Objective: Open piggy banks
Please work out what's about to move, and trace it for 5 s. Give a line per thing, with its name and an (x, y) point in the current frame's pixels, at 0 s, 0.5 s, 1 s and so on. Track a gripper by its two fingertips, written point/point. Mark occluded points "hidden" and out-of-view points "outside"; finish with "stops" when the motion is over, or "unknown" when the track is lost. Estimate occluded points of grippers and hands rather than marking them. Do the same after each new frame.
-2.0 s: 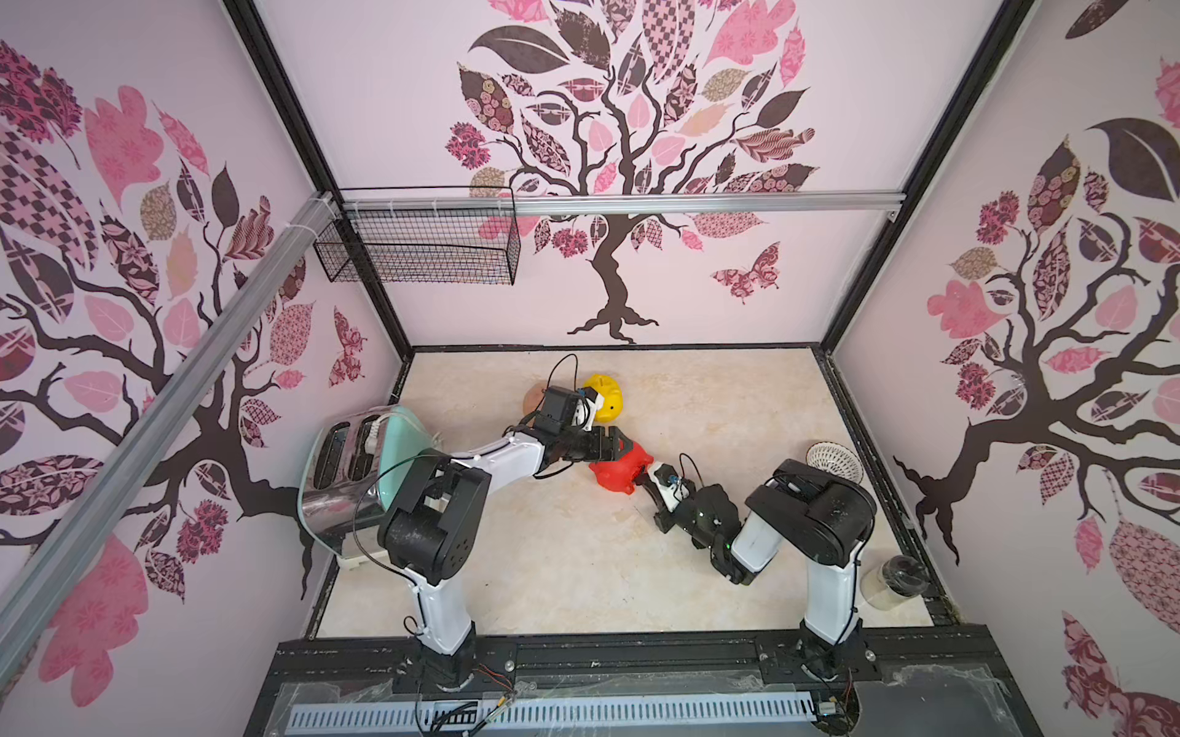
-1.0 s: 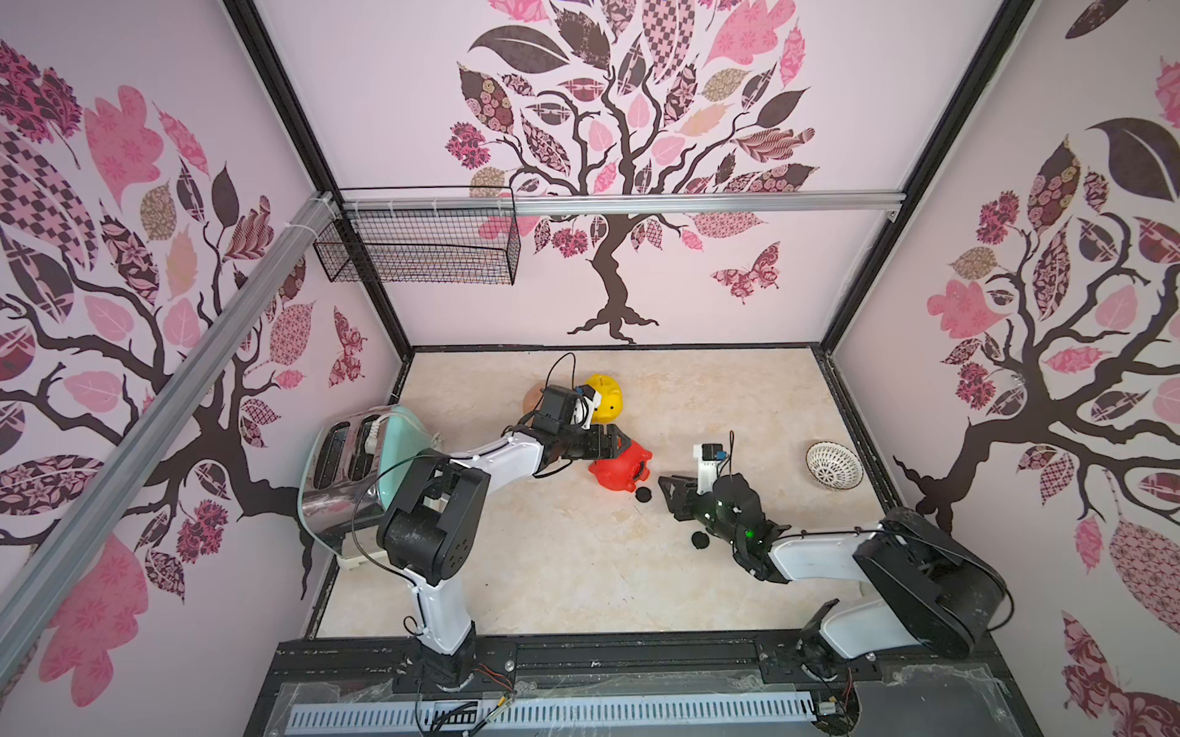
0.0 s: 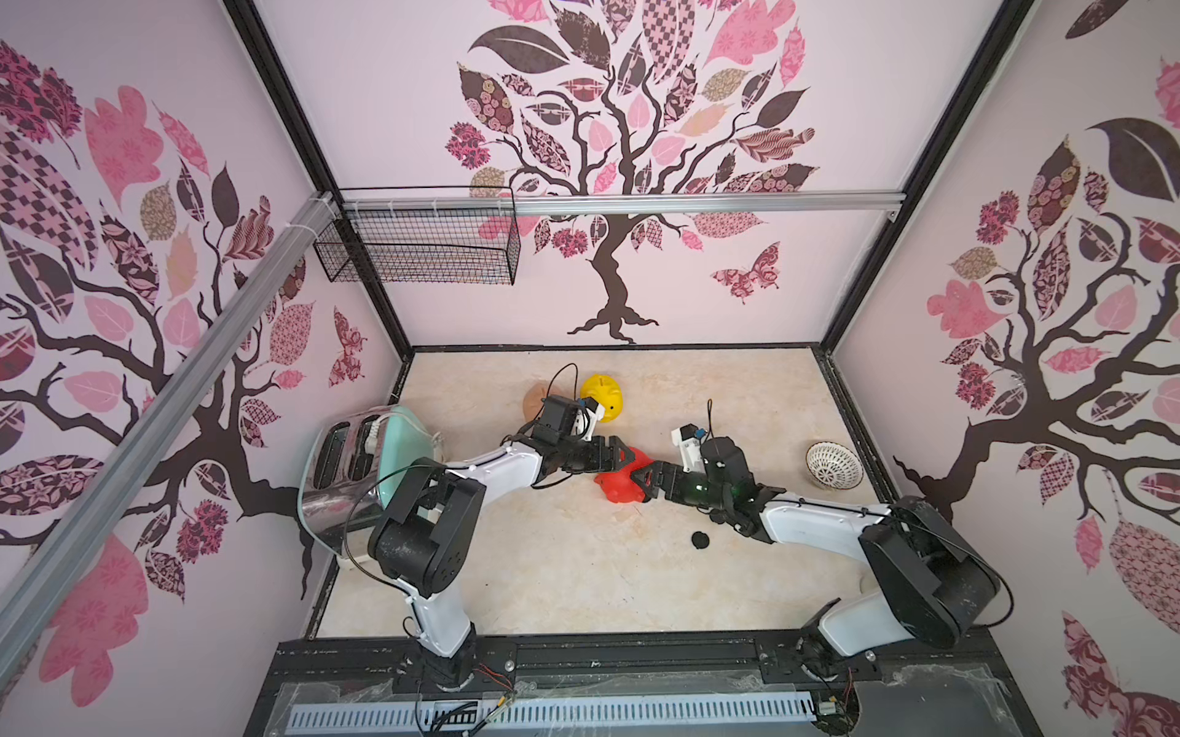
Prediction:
red piggy bank: (625, 474) (627, 474) (629, 473) (633, 471) (636, 468) (637, 463) (639, 457) stops
robot's left gripper: (605, 460)/(633, 457) (607, 461)/(635, 457) (574, 464)/(604, 450) (584, 467)/(606, 446) (594, 472)/(611, 447) (602, 471)/(614, 444) (606, 465)/(617, 439) (620, 467)/(634, 443) stops
robot's right gripper: (631, 475)/(656, 482) (629, 470)/(645, 478) (636, 473)/(647, 480) (640, 471)/(646, 478) (641, 471)/(648, 479) (646, 472)/(651, 479) (652, 475)/(658, 482) (651, 470)/(658, 477) (653, 472)/(659, 479) (667, 455)/(688, 467) (647, 436)/(675, 449)

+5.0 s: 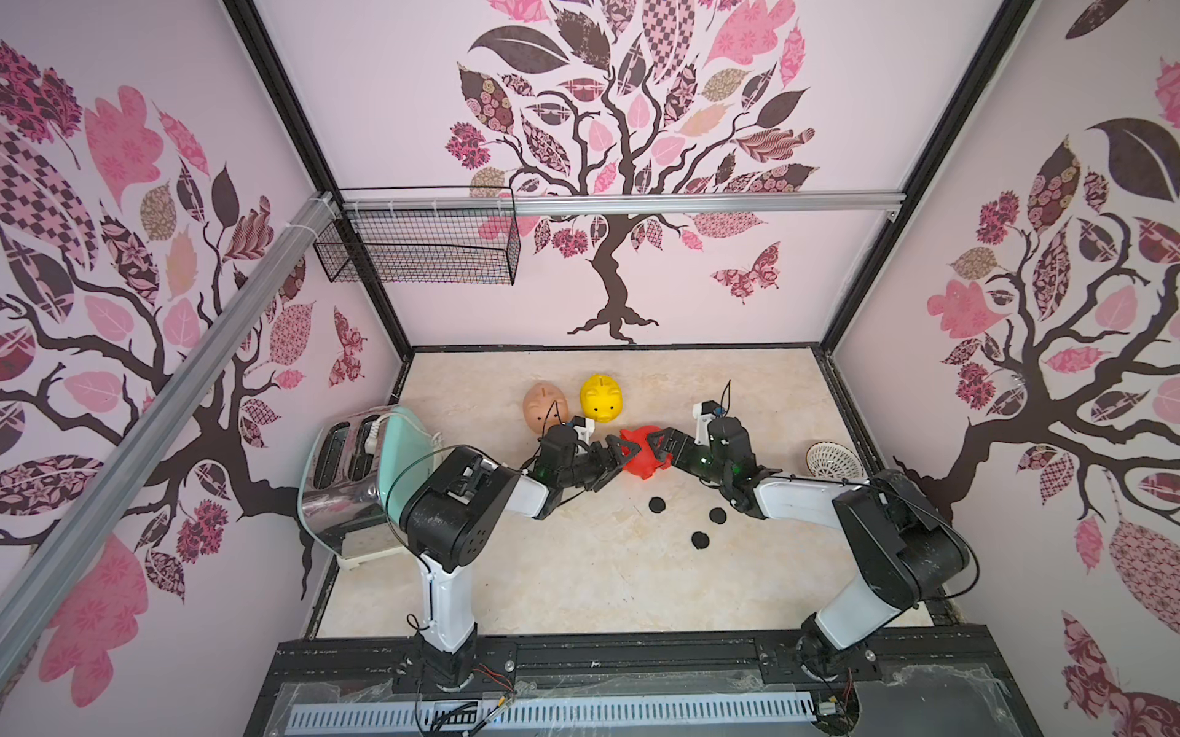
red piggy bank: (642, 450) (640, 450) (637, 448) (636, 448) (636, 448) (636, 448) (633, 443) (660, 439) hidden (662, 402) (662, 402)
robot's left gripper: (620, 466)/(638, 447) (620, 467)/(639, 447) (608, 458)/(623, 435) (609, 458)/(622, 433) (613, 451)/(624, 427) (614, 448)/(623, 426) (604, 437)/(624, 422) (639, 412)/(676, 411) (638, 397)/(672, 398) (643, 389)/(676, 387) (640, 394)/(680, 392)
robot's right gripper: (647, 436)/(675, 449) (639, 434)/(665, 443) (638, 432)/(662, 441) (638, 432)/(662, 441) (638, 432)/(662, 441) (638, 432)/(661, 441) (672, 423)/(701, 434) (729, 441)/(763, 455) (771, 449)/(810, 465) stops

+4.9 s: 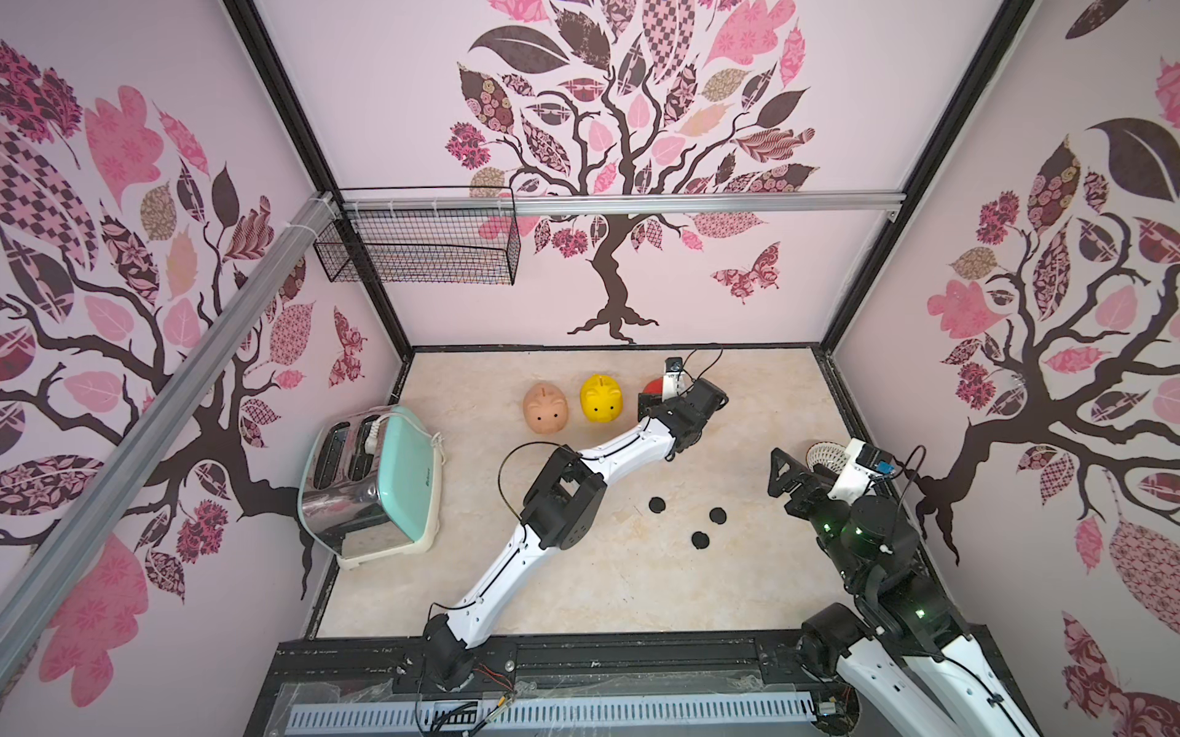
robot's left gripper: (640, 394)/(680, 392) (647, 386)/(691, 386) (533, 418)/(585, 411) (422, 482)/(471, 463) (433, 469)/(481, 458) (444, 450)/(491, 444) (454, 453)/(502, 450) (428, 455)/(478, 439) (433, 463)/(480, 442) (450, 464)/(495, 446) (451, 464)/(496, 447)
robot's right gripper: (773, 450)/(814, 466) (771, 453)/(814, 468) (744, 468)/(786, 477) (753, 454)/(803, 463) (761, 451)/(807, 459) (751, 440)/(796, 445) (756, 445)/(801, 451) (733, 428)/(773, 439) (653, 494)/(683, 486) (647, 511)/(671, 499) (652, 508)/(667, 500)

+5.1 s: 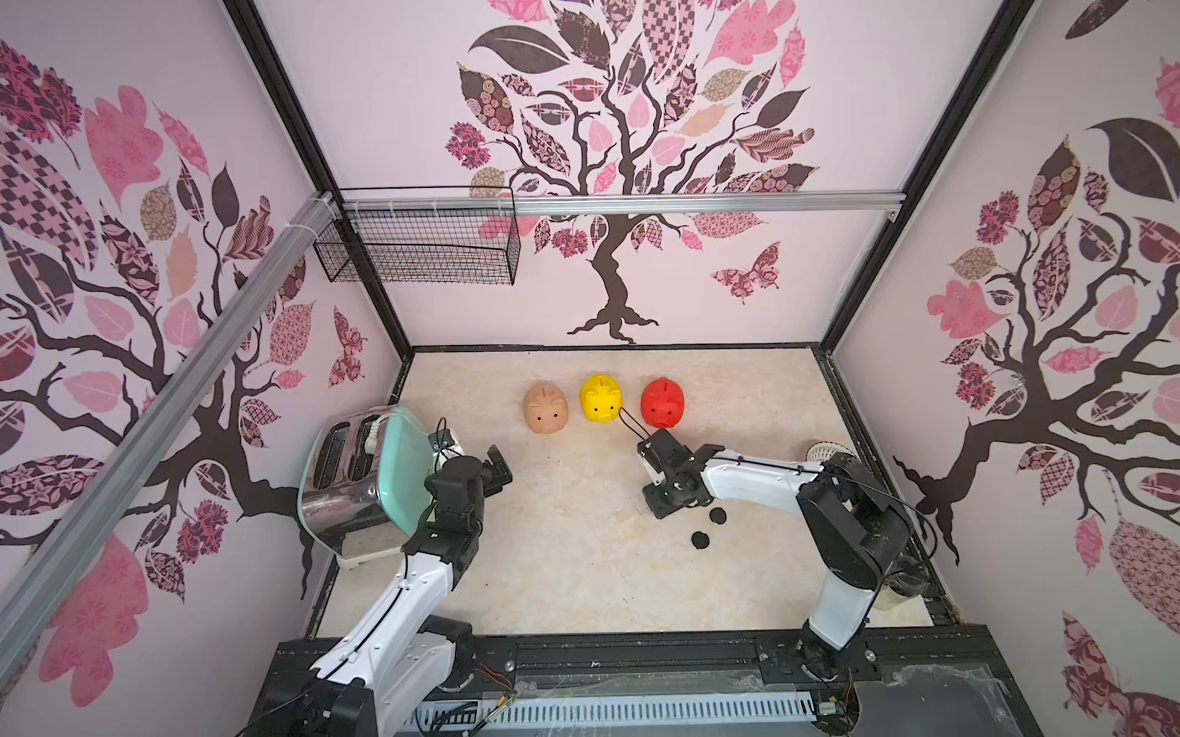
robot's left gripper: (451, 465)/(496, 447) (457, 477)/(501, 457) (451, 481)/(492, 455) (543, 466)/(589, 466) (668, 529)/(699, 551) (691, 539)/(717, 560) (688, 530)/(714, 548) (690, 531)/(710, 545) (673, 523)/(690, 534) (604, 470)/(622, 473) (590, 452)/(608, 453)
robot's right gripper: (652, 506)/(667, 498) (653, 461)/(668, 458) (651, 450)/(678, 446) (689, 454)/(723, 460) (782, 467)/(809, 485) (783, 477)/(809, 495) (781, 477)/(806, 494) (781, 476)/(806, 493) (779, 476)/(804, 492) (739, 484)/(765, 493) (729, 486)/(755, 493)

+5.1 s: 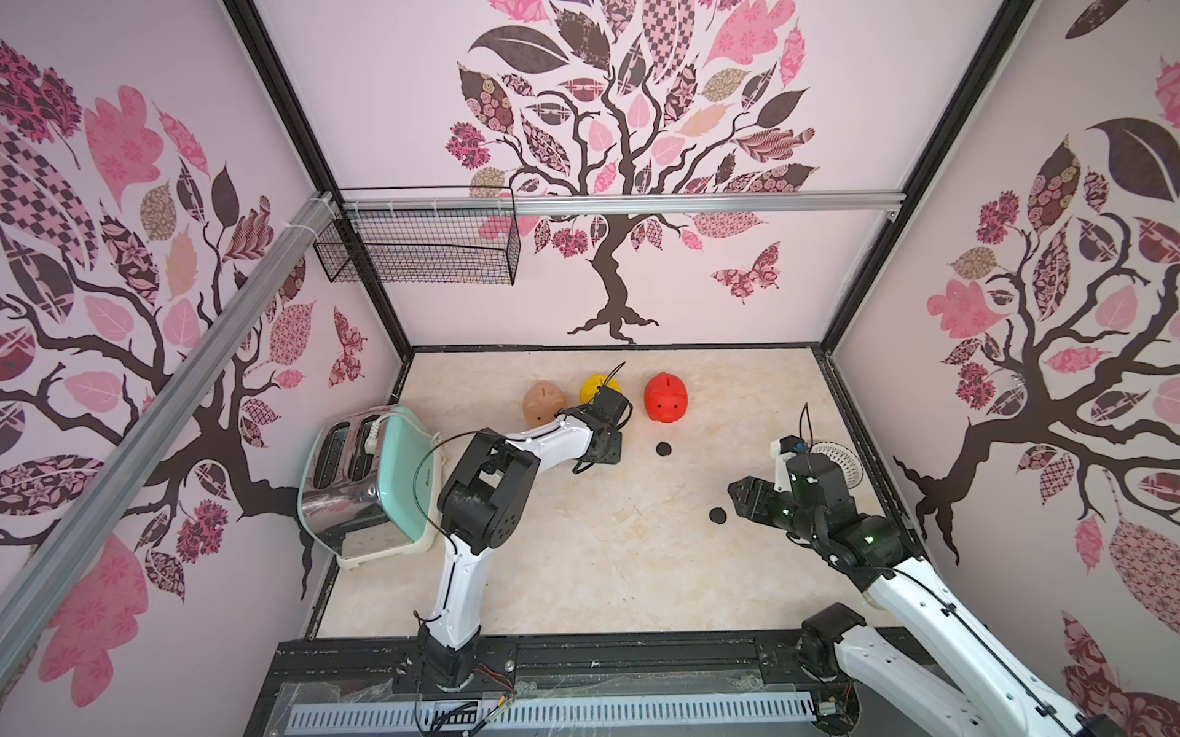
round black plug: (717, 516) (717, 516) hidden hidden hidden hidden hidden hidden hidden hidden (553, 461)
robot's left gripper: (592, 450)/(610, 452) (590, 446)/(624, 448) (560, 451)/(595, 449) (552, 449)/(587, 447) (548, 448)/(583, 445) (475, 447)/(513, 432) (450, 456)/(489, 438) (432, 460)/(471, 440) (433, 459)/(473, 439) (434, 459)/(473, 440) (424, 460)/(470, 439)
robot's right gripper: (728, 488)/(755, 495) (721, 510)/(751, 517) (708, 517)/(735, 520) (709, 516)/(730, 517) (710, 516)/(727, 515) (637, 520)/(652, 515) (580, 499)/(594, 493) (557, 482)/(570, 476) (550, 468)/(563, 462) (544, 463)/(563, 455) (546, 457)/(576, 445)

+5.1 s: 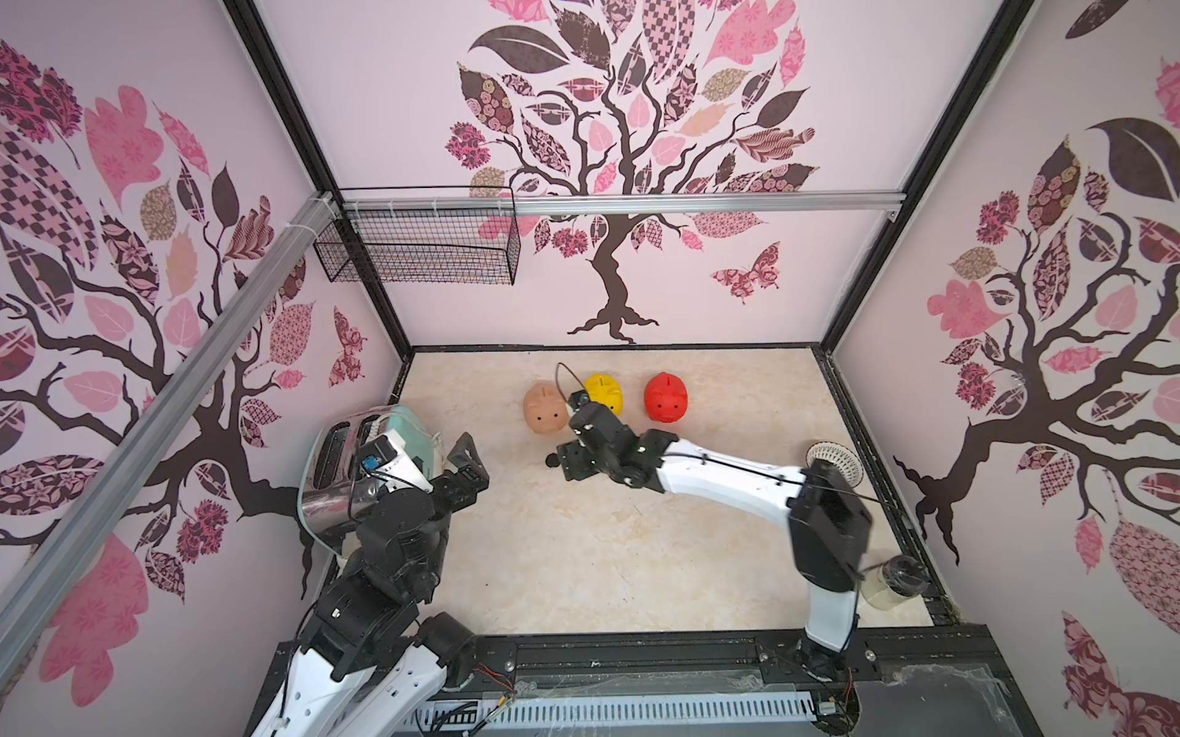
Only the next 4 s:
robot's left gripper: (422, 458)/(472, 436) (455, 458)/(505, 441) (439, 466)/(490, 450) (426, 476)/(478, 462) (425, 473)/(474, 460) (442, 451)/(488, 444) (442, 448)/(486, 441) (452, 443)/(497, 438) (441, 444)/(486, 435)
robot's right gripper: (560, 454)/(593, 442) (661, 500)/(705, 490) (721, 460)/(768, 463) (757, 441)/(805, 451) (746, 449)/(793, 452) (747, 441)/(791, 443) stops

